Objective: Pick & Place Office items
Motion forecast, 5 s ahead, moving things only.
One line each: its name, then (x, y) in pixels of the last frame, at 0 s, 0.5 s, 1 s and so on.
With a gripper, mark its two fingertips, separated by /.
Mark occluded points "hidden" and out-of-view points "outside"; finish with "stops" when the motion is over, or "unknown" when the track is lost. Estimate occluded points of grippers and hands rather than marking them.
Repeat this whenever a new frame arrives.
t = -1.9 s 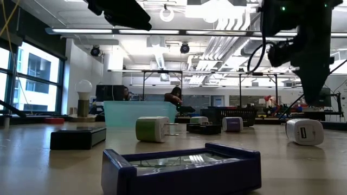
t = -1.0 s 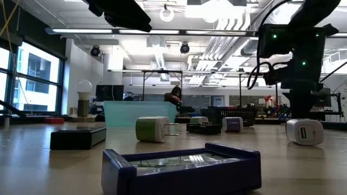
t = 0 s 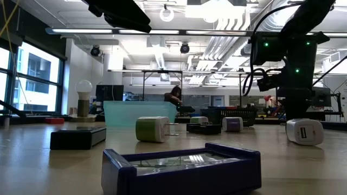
red box: hidden (273, 99) (240, 18) (239, 1) (228, 0) (219, 1) (215, 3) (215, 2) (214, 2) (215, 4) (220, 12)
robot's left gripper: (151, 30)/(149, 23) (153, 42)/(152, 38) (189, 54)/(191, 48) (210, 29)/(207, 13) (212, 15)/outside (210, 20)/outside (211, 10)/outside (214, 4)/outside (217, 2)/outside outside (207, 11)/(217, 13)
robot's right gripper: (291, 130)/(293, 127) (256, 96)/(258, 99) (227, 1)/(222, 16) outside outside outside outside outside outside outside outside/(206, 4)

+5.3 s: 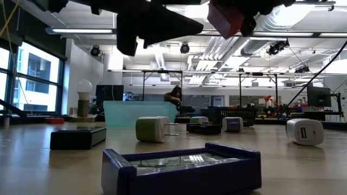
red box: (226, 18) (230, 29) (234, 40) (234, 41) (234, 43) (236, 44) (237, 45) (227, 49) (191, 65) (154, 81) (132, 94)
robot's left gripper: outside/(202, 27) outside/(211, 23) outside/(212, 22) (229, 8)/(219, 29) (236, 16)/(230, 31) (238, 24)/(234, 34) (238, 25)/(235, 35) (232, 37)/(229, 47) (180, 42)/(176, 46) (139, 71)/(138, 72) (139, 94)/(139, 95)
robot's right gripper: (213, 2)/(210, 19) (222, 19)/(215, 40) (220, 21)/(212, 44) (218, 23)/(211, 45) (218, 25)/(211, 47) (221, 26)/(213, 48) (221, 24)/(213, 48) (223, 21)/(212, 52) (235, 12)/(226, 41) (232, 18)/(225, 45) (234, 22)/(227, 47)

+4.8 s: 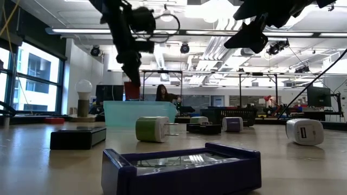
red box: (132, 90) (131, 100) (131, 110) (130, 114) stops
robot's left gripper: (139, 87)/(139, 87) (139, 101)/(139, 102) (136, 105)/(137, 105) (135, 113)/(136, 113) (136, 112)/(136, 112) (141, 111)/(142, 110) (154, 105)/(155, 105) (166, 46)/(165, 43) (123, 22)/(119, 12) (76, 28)/(71, 16) (58, 45)/(57, 41)
robot's right gripper: (233, 19)/(226, 46) (235, 22)/(227, 47) (235, 22)/(227, 48) (235, 22)/(227, 48) (235, 22)/(227, 48) (235, 22)/(227, 48) (235, 22)/(227, 48) (237, 25)/(228, 50) (237, 25)/(228, 50) (237, 25)/(228, 50) (239, 28)/(229, 51)

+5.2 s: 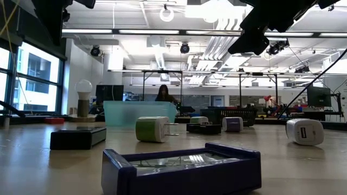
robot's left gripper: (59, 46)/(58, 41) (47, 48)/(47, 40) outside outside outside outside outside outside outside outside outside

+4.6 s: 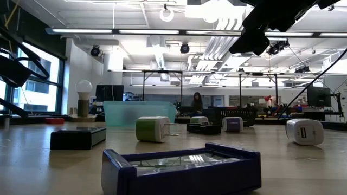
blue box: hidden hidden (76, 83) (110, 53) (145, 23) (175, 11) (184, 10) (189, 12) (189, 12) (191, 13) (202, 24)
robot's left gripper: outside outside (83, 87)/(81, 82) (139, 0)/outside (156, 23)/(149, 5) (183, 15)/outside (193, 17)/outside (196, 23)/(190, 3) (196, 23)/(190, 4) (196, 23)/(189, 3) (195, 34)/(185, 4)
robot's right gripper: (242, 27)/(230, 51) (241, 27)/(230, 50) (234, 11)/(222, 37) outside/(209, 0) outside outside/(201, 2) outside/(200, 8) outside/(196, 8) (208, 0)/(199, 6) (205, 2)/(200, 5) (216, 16)/(211, 19)

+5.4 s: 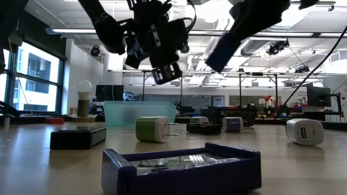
blue box: (223, 53) (230, 68) (229, 76) (232, 88) (234, 89) (235, 98) (230, 102) (226, 106) (222, 110) (220, 113) (220, 113)
robot's left gripper: (176, 38)/(167, 8) (161, 50)/(154, 18) (161, 60)/(154, 24) (181, 71)/(176, 30) (189, 72)/(182, 46) (152, 61)/(152, 49) (152, 70)/(152, 60) (152, 70)/(153, 59) (153, 70)/(153, 59) (152, 69)/(152, 57) (151, 68)/(151, 56)
robot's right gripper: (228, 45)/(226, 46) (232, 62)/(230, 62) (230, 72)/(229, 72) (232, 83)/(230, 83) (234, 85)/(233, 84) (235, 98)/(234, 98) (230, 97)/(228, 97) (222, 99)/(220, 99) (222, 106)/(220, 106) stops

